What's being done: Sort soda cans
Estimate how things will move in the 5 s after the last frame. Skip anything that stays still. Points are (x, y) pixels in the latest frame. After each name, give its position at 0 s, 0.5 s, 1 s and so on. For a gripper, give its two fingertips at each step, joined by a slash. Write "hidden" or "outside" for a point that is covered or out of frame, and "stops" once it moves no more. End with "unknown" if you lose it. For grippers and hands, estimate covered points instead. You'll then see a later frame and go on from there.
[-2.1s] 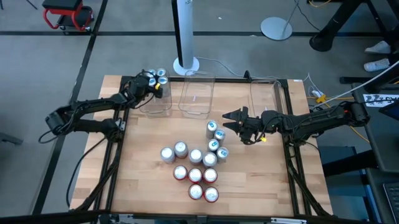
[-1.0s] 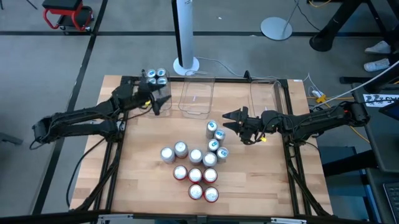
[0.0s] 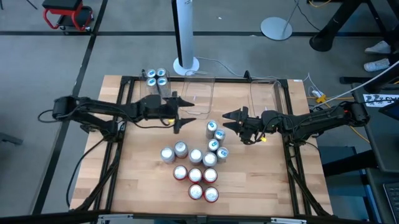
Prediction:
robot's left gripper: (195, 106)/(196, 119) (208, 115)/(207, 127) (209, 118)/(208, 129) (213, 118)/(211, 130) (214, 120)/(212, 131) (214, 120)/(212, 131) (214, 119)/(212, 131) (215, 121)/(213, 134) stops

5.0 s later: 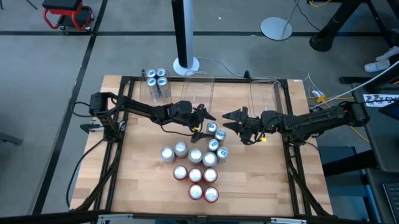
slim silver can: (211, 131) (211, 131) (211, 131) (211, 131) (211, 130) (211, 129) (204, 119) (189, 108) (174, 98) (166, 93) (163, 93)
robot's left gripper: (216, 121)/(214, 136) (214, 119)/(213, 134) (215, 120)/(214, 135) (215, 122)/(214, 136) (216, 124)/(215, 133) (215, 123)/(215, 132) (207, 111)/(209, 120) (193, 98)/(196, 108) (172, 86)/(178, 94) (161, 82)/(168, 88) (159, 85)/(167, 90)

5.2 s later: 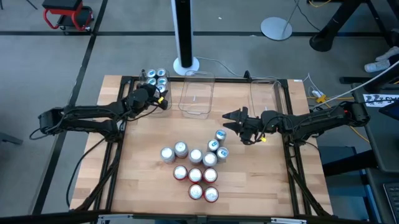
robot's left gripper: (160, 86)/(167, 90) (163, 87)/(170, 91) (162, 86)/(169, 90) (160, 85)/(170, 91) (155, 81)/(166, 88) (152, 91)/(161, 98) (169, 97)/(174, 107) (181, 107)/(184, 118) (196, 112)/(198, 123) (210, 118)/(212, 130) (214, 120)/(216, 131)

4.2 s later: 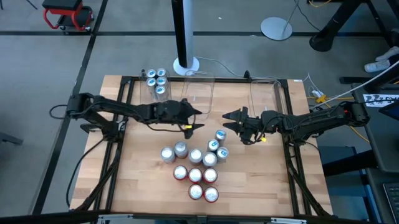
robot's left gripper: (202, 114)/(204, 125) (212, 120)/(214, 131) (218, 121)/(220, 132) (222, 124)/(224, 136) (223, 126)/(224, 137) (223, 126)/(225, 140) (221, 125)/(224, 138) (222, 125)/(225, 138) (222, 127)/(224, 138) (223, 126)/(224, 135) (222, 123)/(224, 132)
robot's right gripper: (223, 124)/(222, 116) (223, 123)/(223, 115) (231, 121)/(229, 112) (240, 130)/(235, 120) (242, 134)/(236, 124) (241, 134)/(236, 123) (241, 134)/(236, 123) (237, 136)/(233, 125) stops

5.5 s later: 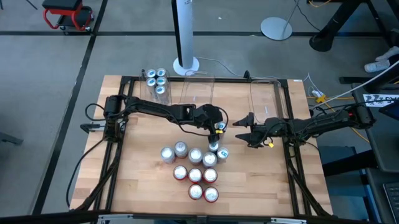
slim silver can: (220, 130) (220, 130) (220, 129) (216, 124) (198, 112) (180, 102) (165, 97) (151, 91) (152, 93) stops
robot's left gripper: (222, 121)/(224, 130) (221, 120)/(224, 131) (223, 120)/(225, 129) (220, 117)/(221, 126) (204, 103)/(207, 113) (171, 89)/(177, 97) (153, 83)/(161, 90) (145, 84)/(153, 89) (146, 87)/(154, 91) stops

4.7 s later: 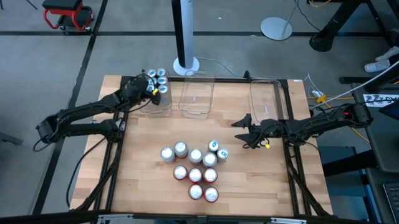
robot's left gripper: (149, 87)/(157, 91) (149, 89)/(157, 92) (150, 87)/(159, 90) (150, 78)/(160, 83) (174, 88)/(180, 99) (200, 111)/(202, 124) (212, 134)/(210, 148) (215, 137)/(213, 150) (216, 134)/(215, 148) stops

